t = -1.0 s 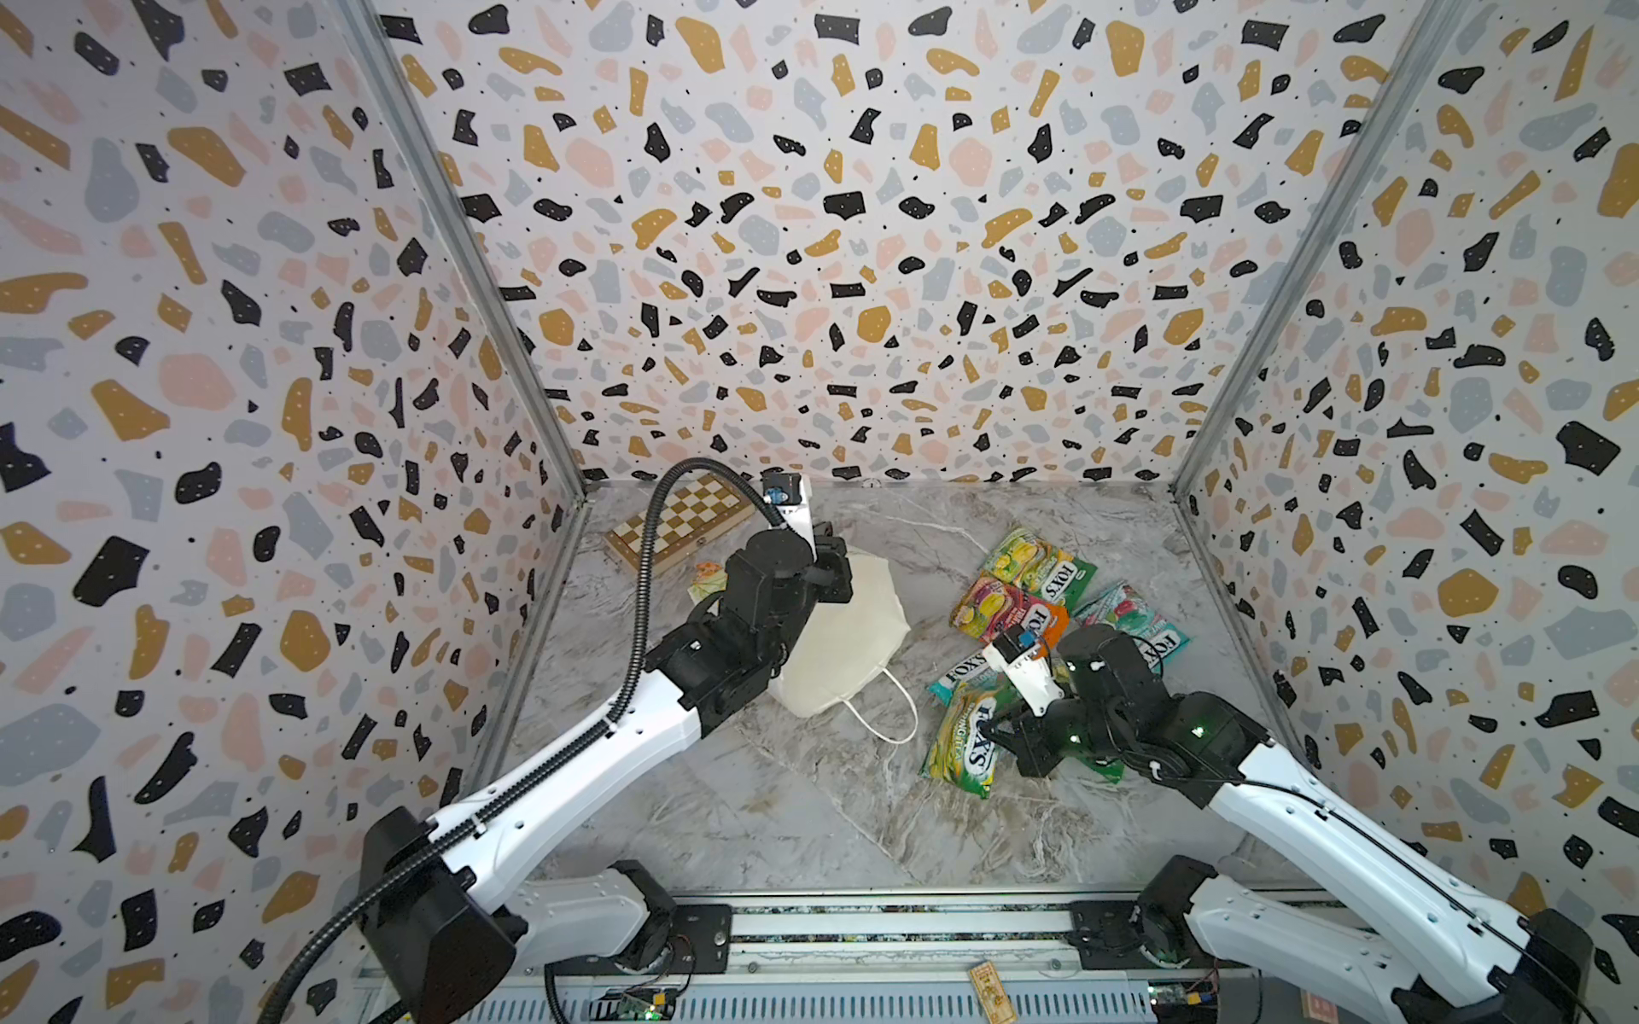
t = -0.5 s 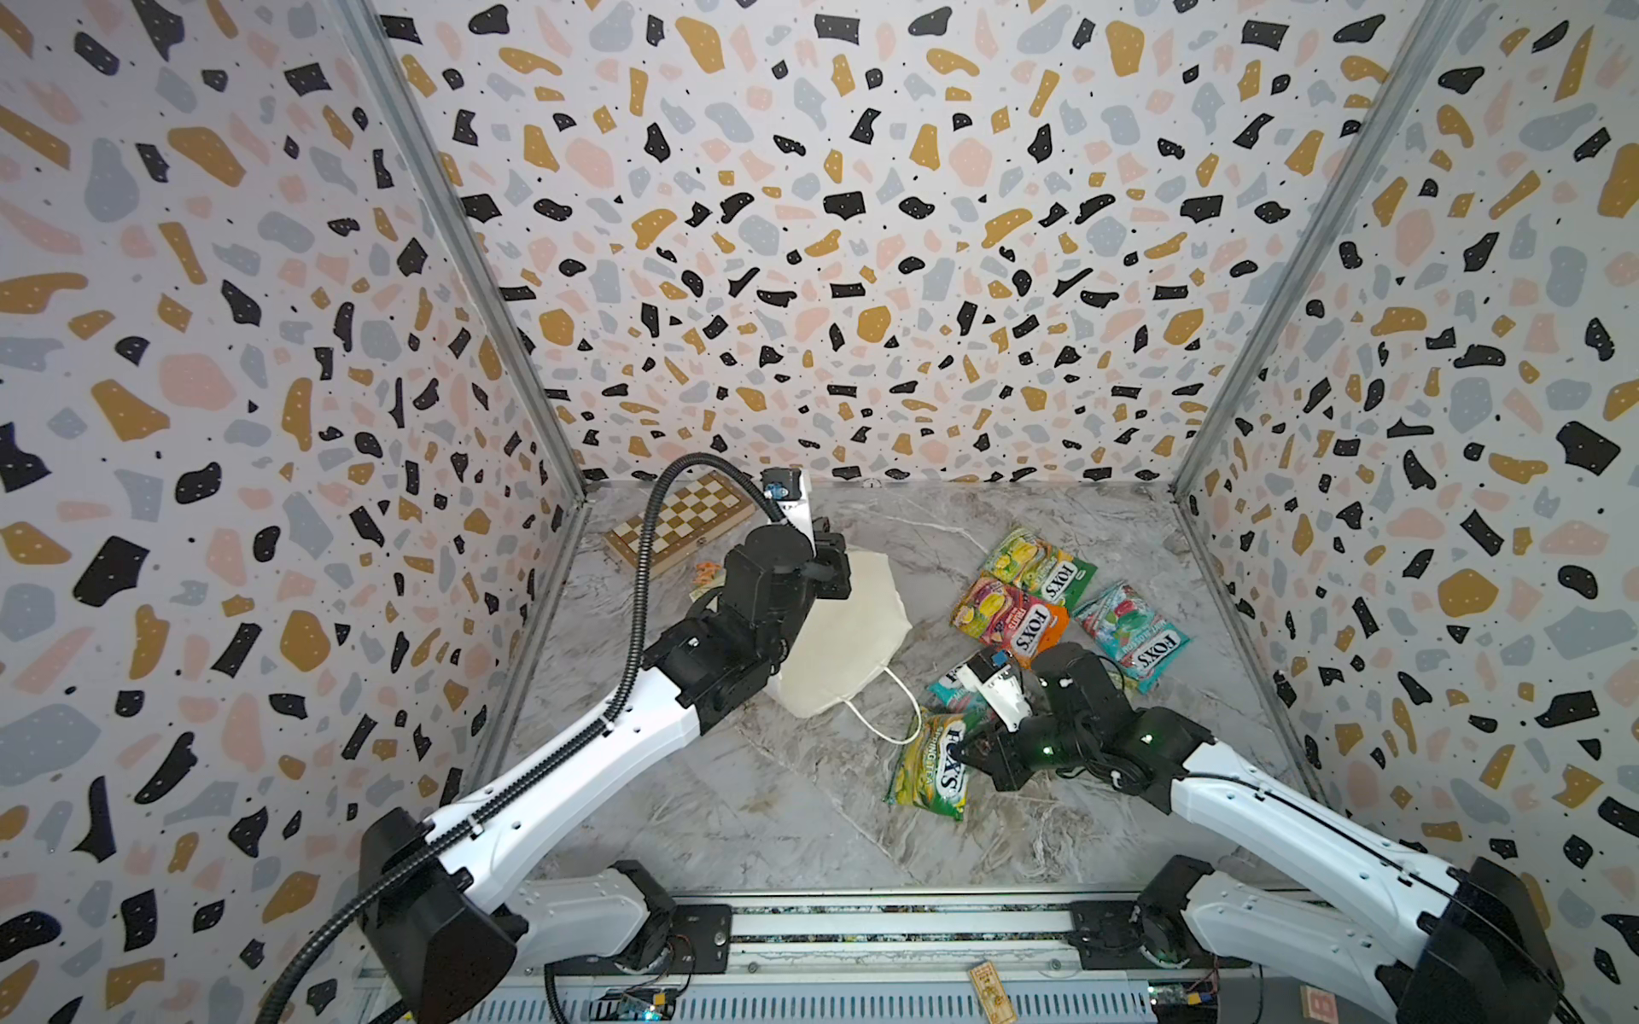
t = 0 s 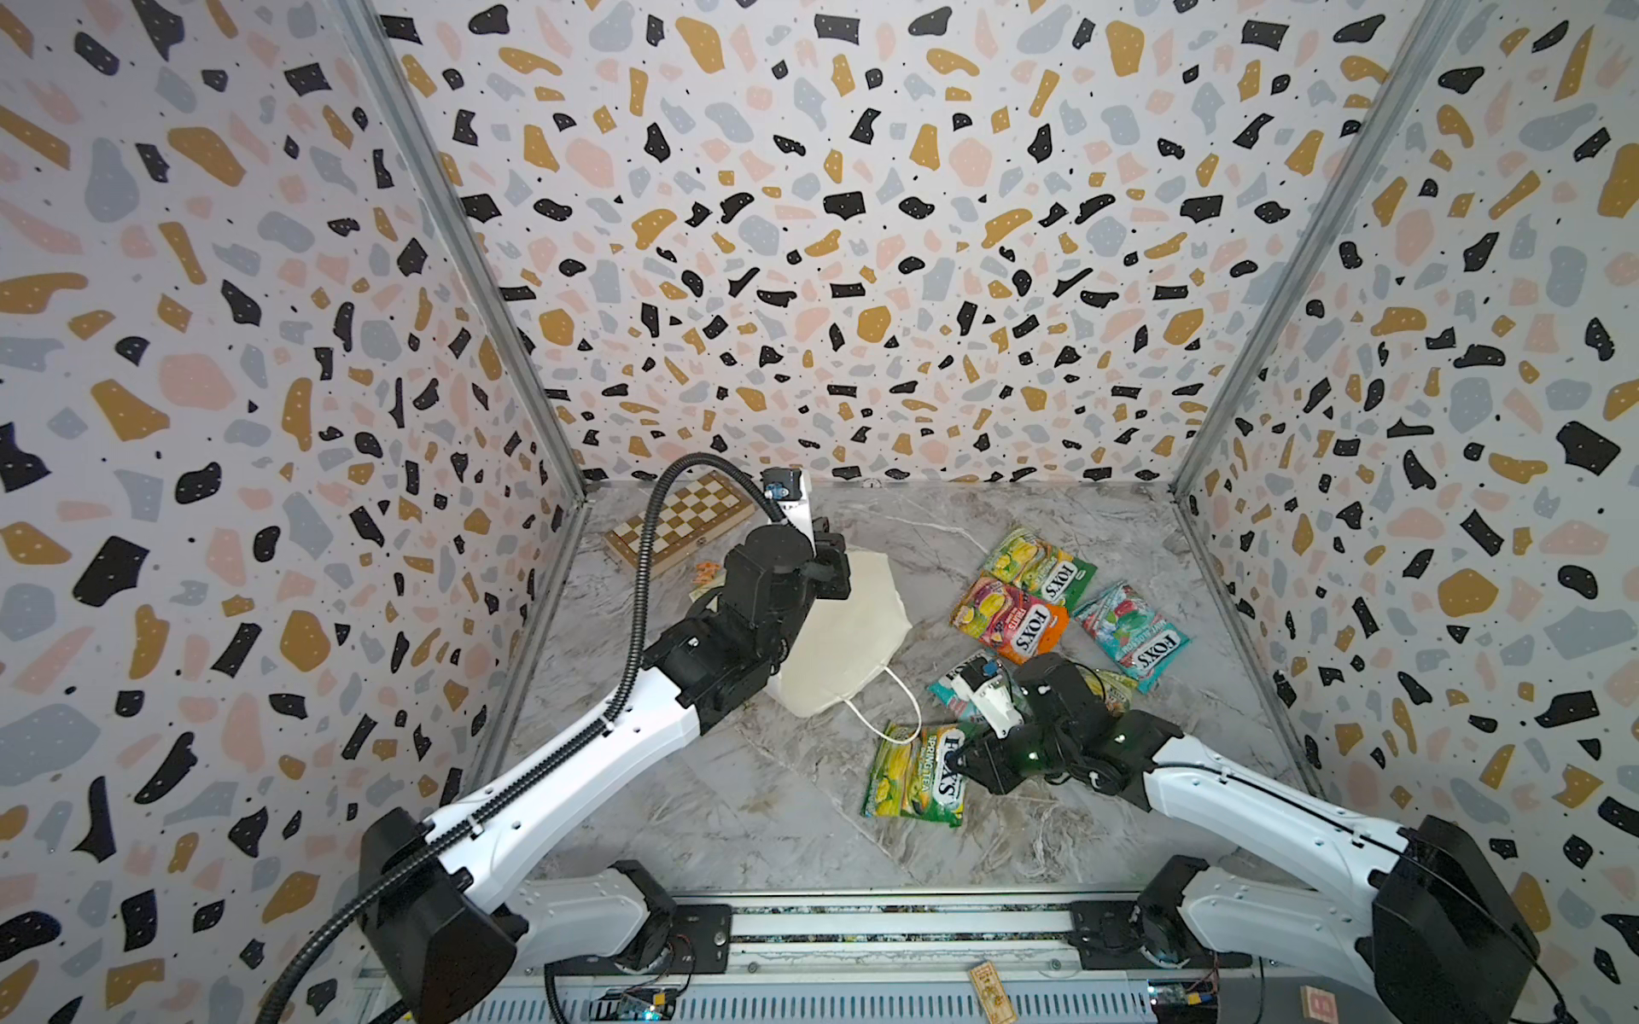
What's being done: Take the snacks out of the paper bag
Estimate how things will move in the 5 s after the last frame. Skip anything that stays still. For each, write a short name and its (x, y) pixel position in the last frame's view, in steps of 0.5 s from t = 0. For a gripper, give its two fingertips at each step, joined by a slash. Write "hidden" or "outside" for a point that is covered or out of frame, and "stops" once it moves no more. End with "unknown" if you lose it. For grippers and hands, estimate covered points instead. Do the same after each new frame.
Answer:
white paper bag: (802, 622) (807, 622) (840, 620) (891, 617) (934, 617) (909, 602) (876, 599) stops
robot's left gripper: (827, 522)/(827, 522) (828, 518)/(828, 518) (850, 496)/(850, 496) (892, 491)/(892, 491) (917, 480)/(917, 480) (861, 488)/(861, 488) (822, 494)/(848, 477) (772, 480)/(831, 467) (667, 477)/(745, 468) (585, 581)/(658, 546) (566, 647)/(632, 606)
robot's right gripper: (947, 766)/(954, 762) (960, 767)/(993, 753) (993, 724)/(1034, 718) (997, 721)/(1039, 715) (1059, 678)/(1104, 687) (1011, 633)/(1048, 636) (1009, 600)/(1049, 601) (1017, 588)/(1060, 588) (1056, 588)/(1105, 595) (1137, 609)/(1188, 629) (1161, 627)/(1211, 650)

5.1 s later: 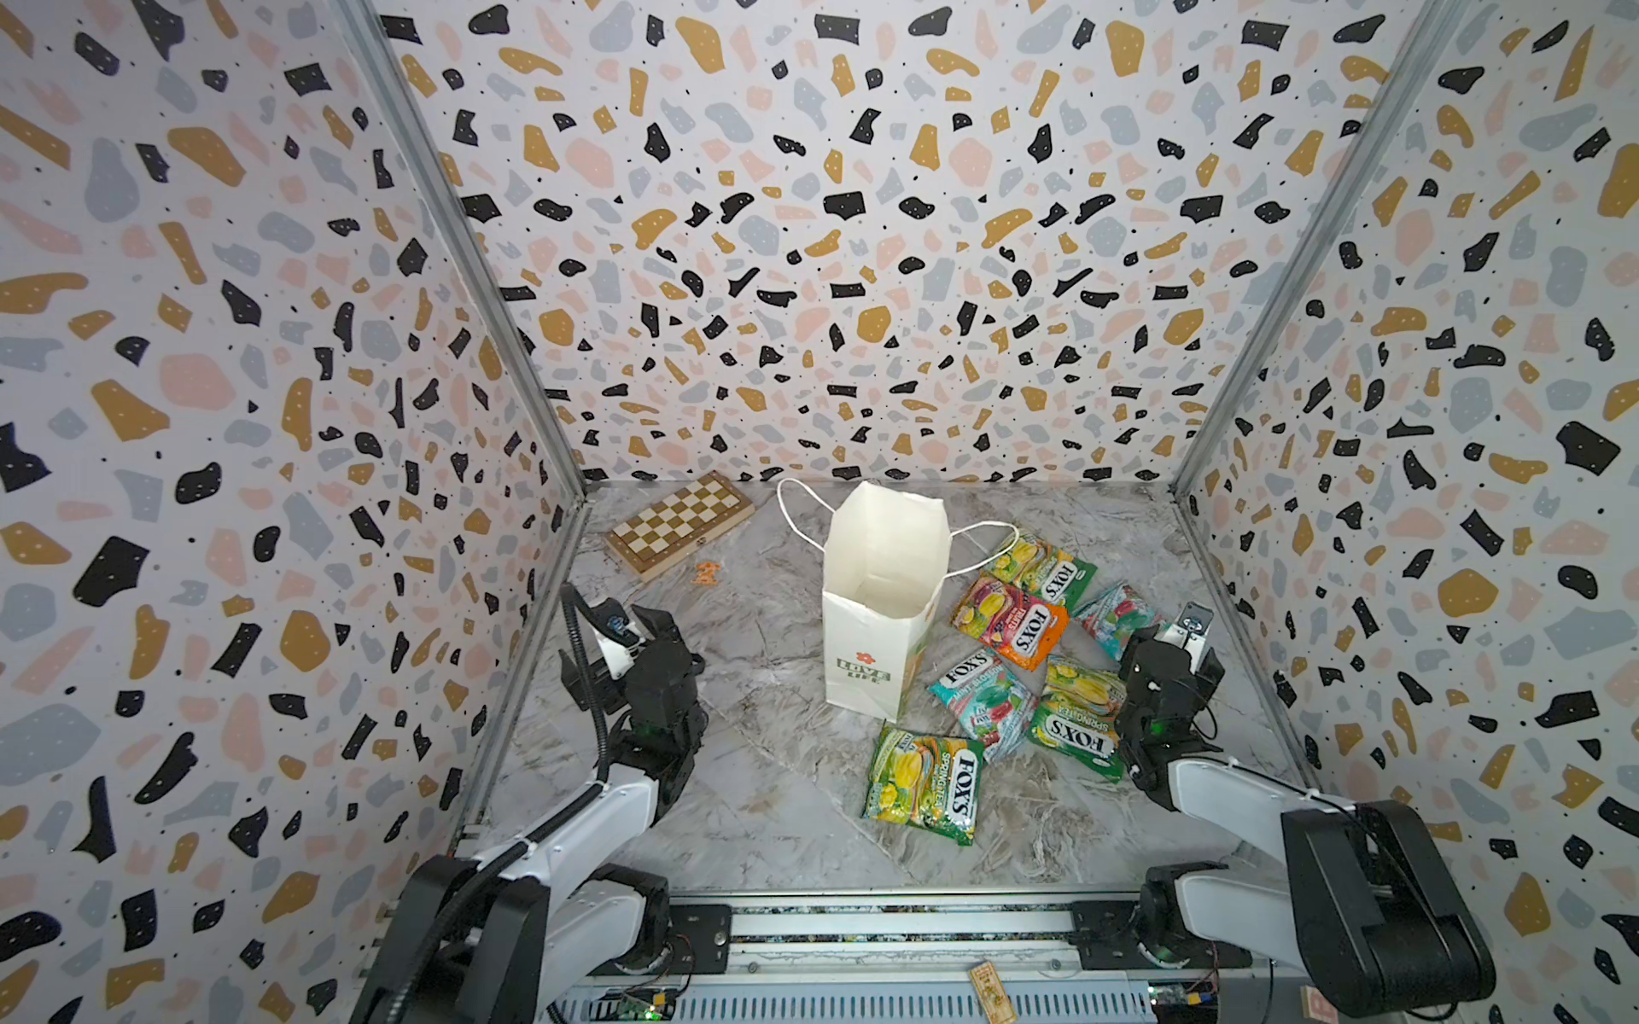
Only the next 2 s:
robot's left gripper: (568, 650)/(633, 610) (582, 652)/(645, 622) (589, 651)/(656, 628) (607, 650)/(674, 635) (596, 647)/(662, 627)
robot's right gripper: (1161, 628)/(1210, 652) (1145, 622)/(1195, 643) (1116, 621)/(1166, 633) (1102, 631)/(1154, 638) (1083, 624)/(1149, 629)

